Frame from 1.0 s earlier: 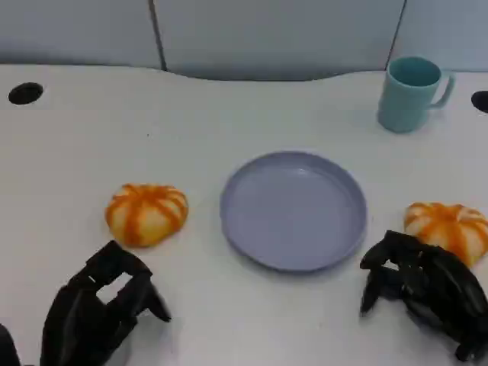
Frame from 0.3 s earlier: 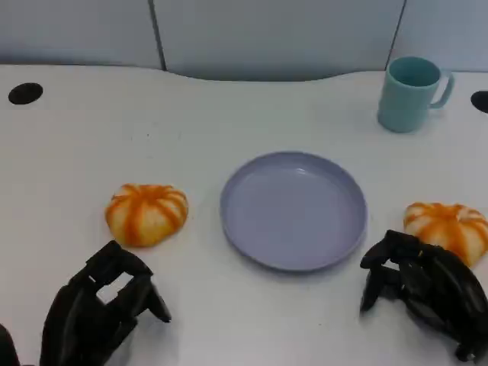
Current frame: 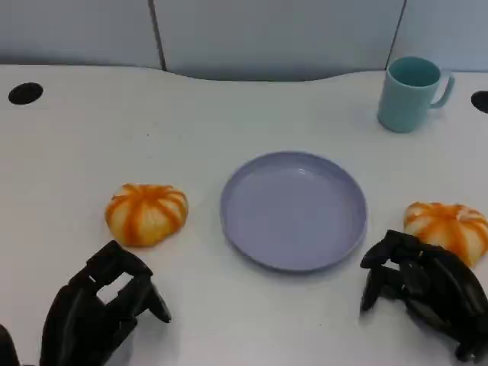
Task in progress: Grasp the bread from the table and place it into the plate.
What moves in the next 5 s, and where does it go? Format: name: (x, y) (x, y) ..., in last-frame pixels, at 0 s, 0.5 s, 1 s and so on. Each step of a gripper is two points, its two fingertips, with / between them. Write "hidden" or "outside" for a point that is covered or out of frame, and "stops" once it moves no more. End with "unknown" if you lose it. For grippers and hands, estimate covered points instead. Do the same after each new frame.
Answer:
orange-striped bread roll: (146, 214) (146, 214) (146, 214) (146, 214) (146, 214) (146, 214) (145, 213) (144, 211) (144, 213) (143, 209) (177, 181)
left gripper: (169, 320)/(152, 274) (166, 298)/(161, 257) (157, 273)/(166, 201) (143, 252)/(161, 169) (137, 246)/(160, 162) (139, 243)/(163, 171) (139, 239)/(158, 182) (137, 237)/(152, 188) (133, 240)/(149, 195) (136, 239)/(143, 193) (170, 215)/(179, 165)
right gripper: (362, 312)/(361, 266) (360, 310)/(360, 264) (357, 305)/(356, 259) (355, 307)/(353, 263) (353, 310)/(351, 265) (354, 313)/(351, 267) (355, 314)/(352, 269) stops

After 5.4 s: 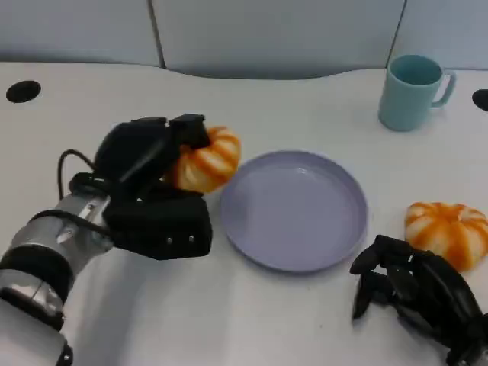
orange-striped bread roll: (203, 161) (239, 172) (275, 182) (292, 184) (296, 180) (300, 175) (297, 185) stops
left gripper: (194, 197)/(204, 144) (228, 203)/(242, 154) (261, 210)/(279, 163) (275, 212)/(295, 167) (276, 209)/(297, 168) (278, 207)/(299, 169) (276, 204)/(287, 180) (263, 199)/(280, 141) (215, 209)/(232, 141) (197, 220)/(175, 170) (175, 281)/(155, 232)

